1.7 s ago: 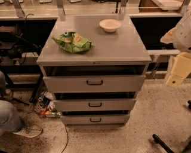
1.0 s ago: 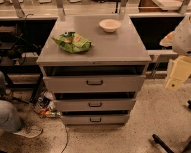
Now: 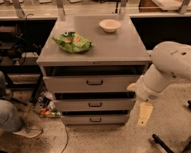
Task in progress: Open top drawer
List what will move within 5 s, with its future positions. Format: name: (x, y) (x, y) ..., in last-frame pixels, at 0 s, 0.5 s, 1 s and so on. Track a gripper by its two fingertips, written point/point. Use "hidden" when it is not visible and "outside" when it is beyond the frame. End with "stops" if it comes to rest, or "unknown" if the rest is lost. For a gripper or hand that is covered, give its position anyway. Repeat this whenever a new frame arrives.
gray top drawer: (94, 80) (94, 80) (94, 80) (94, 80) (94, 80) (94, 80) (94, 80) (94, 80) (94, 80) (94, 83) (94, 87)
robot gripper: (127, 88)/(141, 126) (123, 83)/(134, 120) (119, 77)/(126, 113) (115, 72)/(119, 107) (112, 68)/(113, 100) (112, 69)/(113, 100) (116, 69)/(116, 99) (121, 70)/(121, 99) (124, 73)/(124, 100) (127, 80)/(126, 96) (127, 88)/(127, 99)

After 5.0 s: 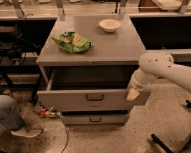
gray top drawer: (94, 87) (94, 86) (94, 87) (94, 88) (95, 90) (95, 91) (95, 91) (95, 92) (95, 94) (95, 96) (95, 97)
robot gripper: (127, 88)/(127, 99) (127, 87)/(127, 98) (128, 89)/(128, 99) (129, 92)/(129, 102) (130, 94)/(130, 105) (131, 96)/(131, 107) (132, 97)/(132, 109) (133, 99)/(133, 111) (134, 103)/(134, 115) (135, 106)/(136, 117) (136, 107)/(137, 119)

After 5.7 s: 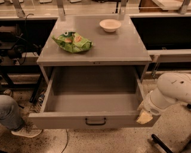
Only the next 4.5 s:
robot gripper: (138, 110)/(138, 122) (138, 108)/(137, 123) (138, 104)/(137, 127) (138, 102)/(138, 131) (138, 101)/(138, 132) (138, 103)/(137, 129) (138, 100)/(138, 132) (138, 96)/(137, 129) (138, 92)/(135, 126) (141, 85)/(137, 120)

